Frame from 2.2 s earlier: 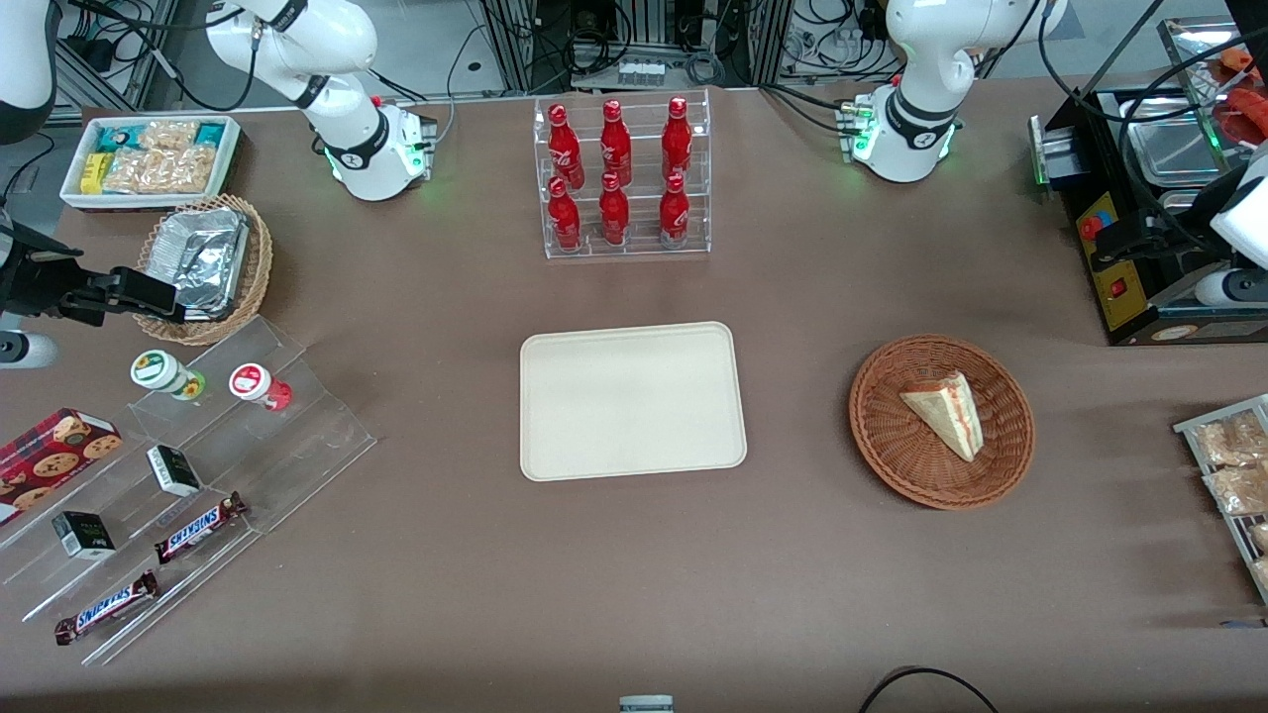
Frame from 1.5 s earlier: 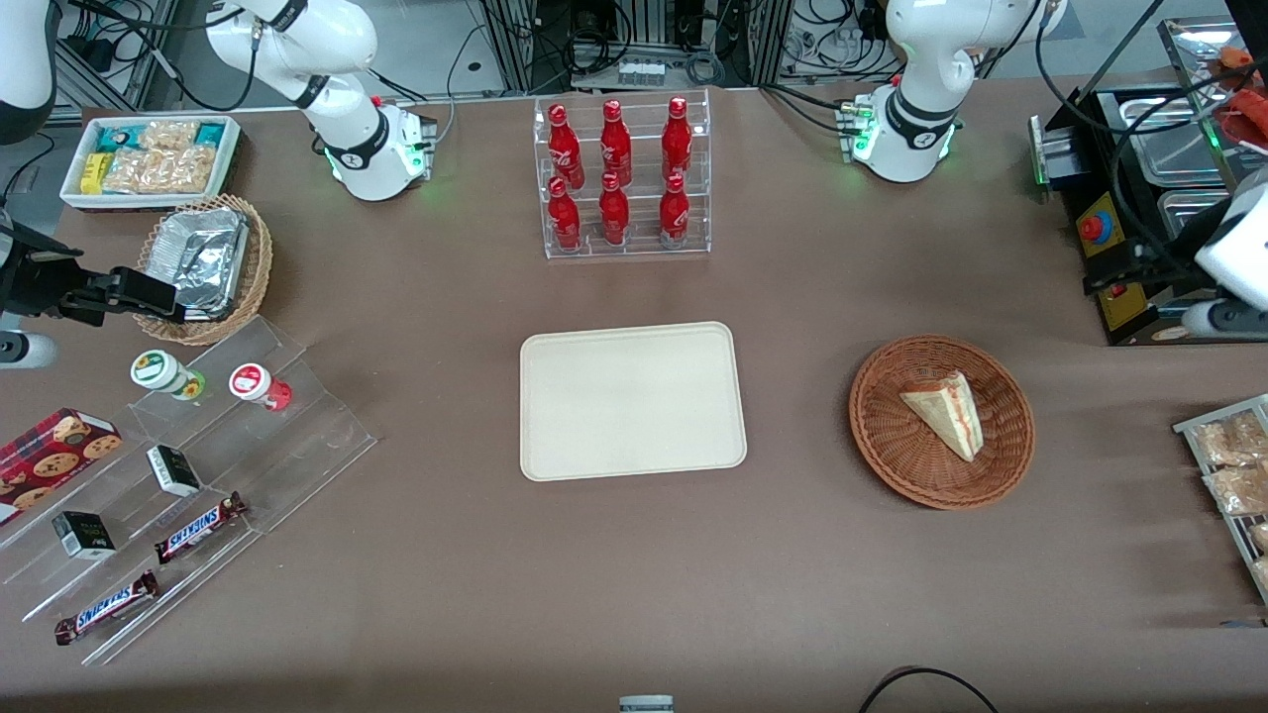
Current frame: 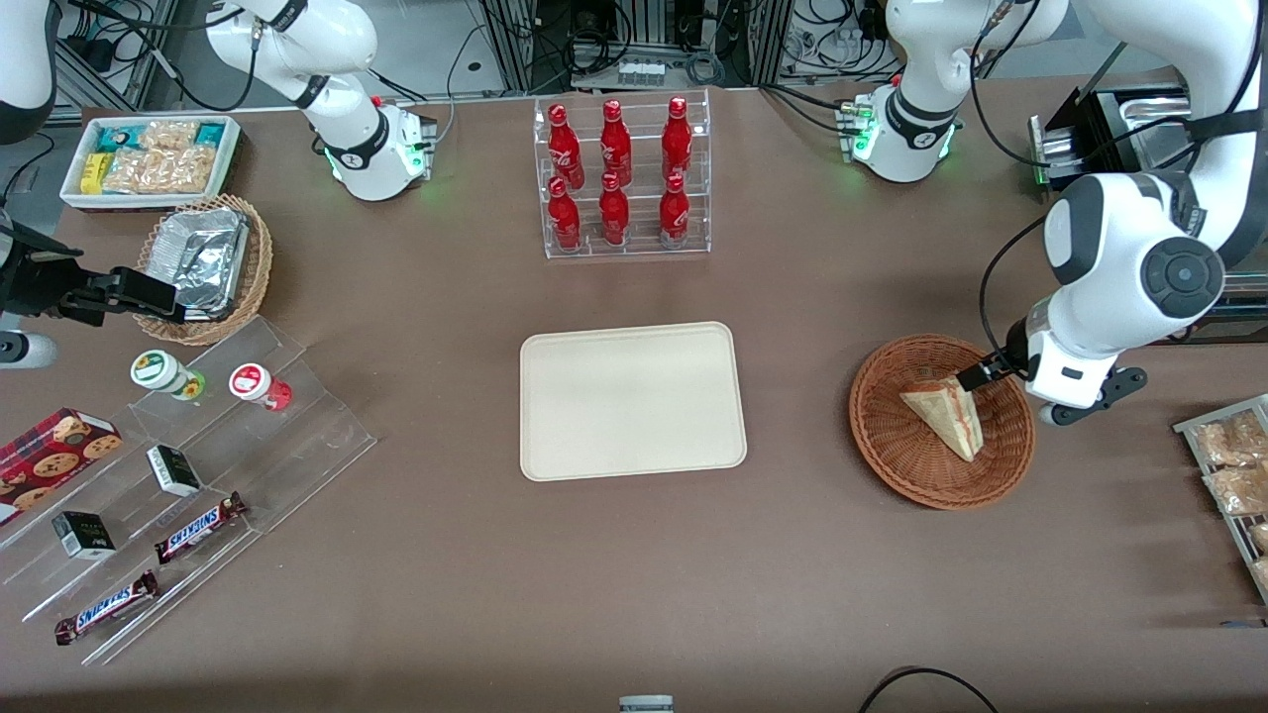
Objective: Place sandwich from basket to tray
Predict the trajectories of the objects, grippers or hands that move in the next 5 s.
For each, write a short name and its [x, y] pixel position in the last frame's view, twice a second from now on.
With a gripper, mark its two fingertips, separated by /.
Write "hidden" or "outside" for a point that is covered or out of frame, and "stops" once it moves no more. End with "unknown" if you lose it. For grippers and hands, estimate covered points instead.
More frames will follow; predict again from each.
triangular sandwich: [947, 412] [947, 412] [947, 412] [947, 412] [947, 412] [938, 406] [927, 397] [849, 392] [755, 394] [673, 397] [631, 395]
gripper: [965, 382]/[1017, 355] [949, 398]/[991, 365] [944, 409]/[981, 372] [938, 415]/[973, 378] [928, 411]/[962, 375] [934, 403]/[950, 387] [920, 378]/[931, 370] [845, 359]/[854, 355] [747, 357]/[756, 355] [663, 360]/[672, 359] [625, 363]/[634, 362]

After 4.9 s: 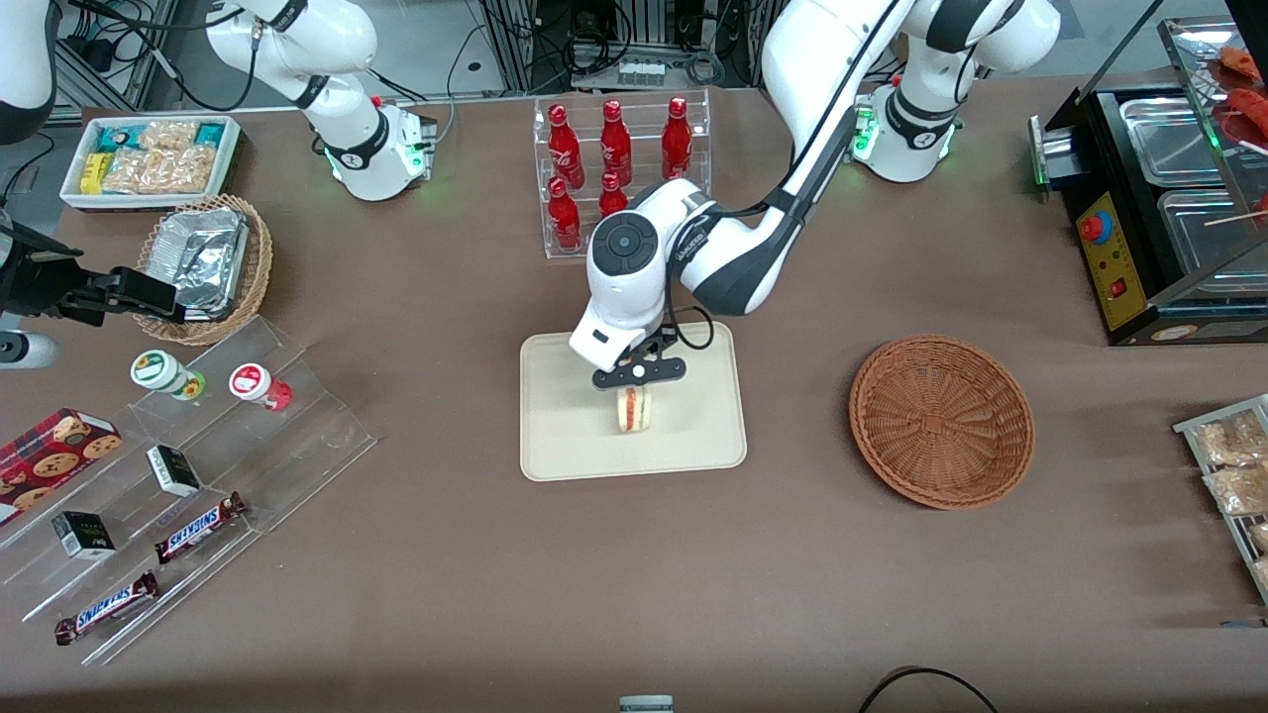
gripper: [629, 361]/[638, 360] [619, 367]/[628, 366] [623, 366]/[632, 365] [620, 375]/[628, 373] [623, 379]/[631, 377] [628, 383]/[637, 381] [626, 386]/[634, 384] [607, 390]/[649, 380] [592, 387]/[645, 374] [581, 364]/[639, 351] [626, 369]/[689, 369]

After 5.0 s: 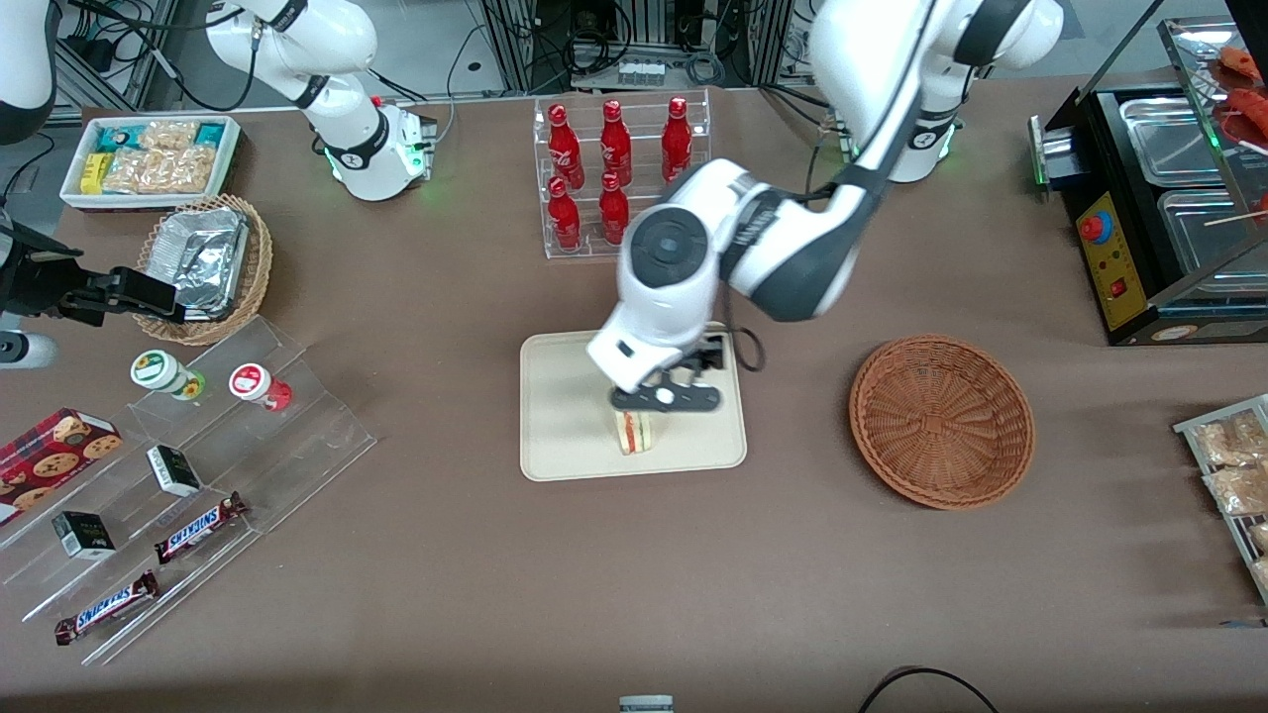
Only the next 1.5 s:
gripper: [632, 371]/[696, 371] [728, 387]/[796, 396] [838, 380]/[907, 395] [912, 339]/[984, 350]

